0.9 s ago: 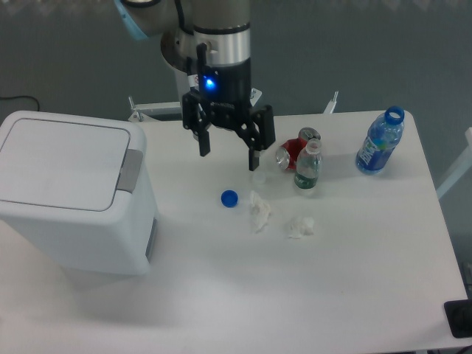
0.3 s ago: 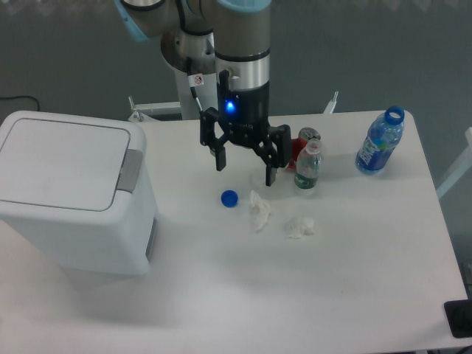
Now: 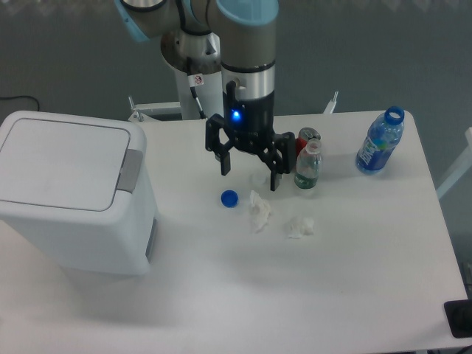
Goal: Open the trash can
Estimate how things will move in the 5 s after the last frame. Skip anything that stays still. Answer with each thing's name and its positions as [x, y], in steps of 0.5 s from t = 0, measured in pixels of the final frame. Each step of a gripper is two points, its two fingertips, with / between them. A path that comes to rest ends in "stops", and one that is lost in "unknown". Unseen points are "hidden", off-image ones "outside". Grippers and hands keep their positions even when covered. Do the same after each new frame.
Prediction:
white trash can lid: [63, 164] [63, 164] [63, 164] [63, 164] [63, 164] [63, 164] [63, 164] [63, 164] [63, 164] [52, 153] [36, 147]
gripper: [272, 188]/[227, 173] [277, 195]/[232, 182] [255, 198]/[205, 188] [229, 193]/[177, 181] [196, 190]/[142, 176] [186, 191]/[133, 176] [188, 192]/[135, 177] [189, 193]/[136, 177] [188, 194]/[136, 178] [188, 195]/[137, 180] [194, 194]/[141, 179]

